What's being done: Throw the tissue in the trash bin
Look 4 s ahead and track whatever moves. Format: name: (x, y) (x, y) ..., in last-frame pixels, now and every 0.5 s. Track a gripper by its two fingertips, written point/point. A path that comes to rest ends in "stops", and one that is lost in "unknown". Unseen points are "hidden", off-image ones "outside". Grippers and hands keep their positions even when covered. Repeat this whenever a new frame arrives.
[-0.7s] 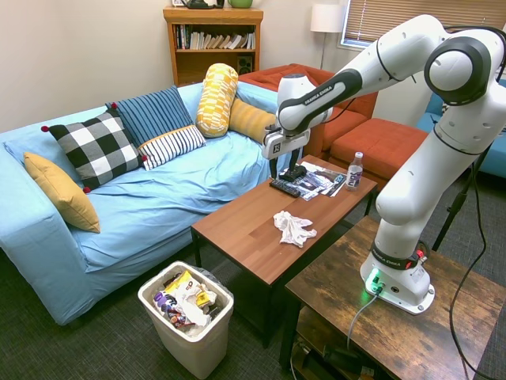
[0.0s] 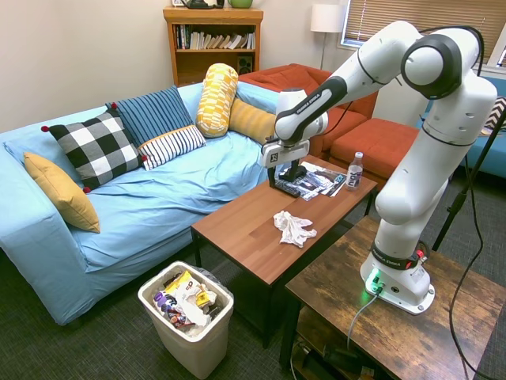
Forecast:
crumpled white tissue: (293, 228) (293, 228) (293, 228) (294, 228) (295, 229) (294, 228) (279, 218) (242, 223) (218, 260)
robot gripper: (272, 187)/(293, 178) (274, 202)/(293, 194) (276, 217)/(294, 210) (279, 224)/(294, 218) (282, 224)/(292, 219) (284, 221)/(289, 219) (269, 209)/(272, 207) (228, 215)/(230, 213) (202, 253)/(204, 250)

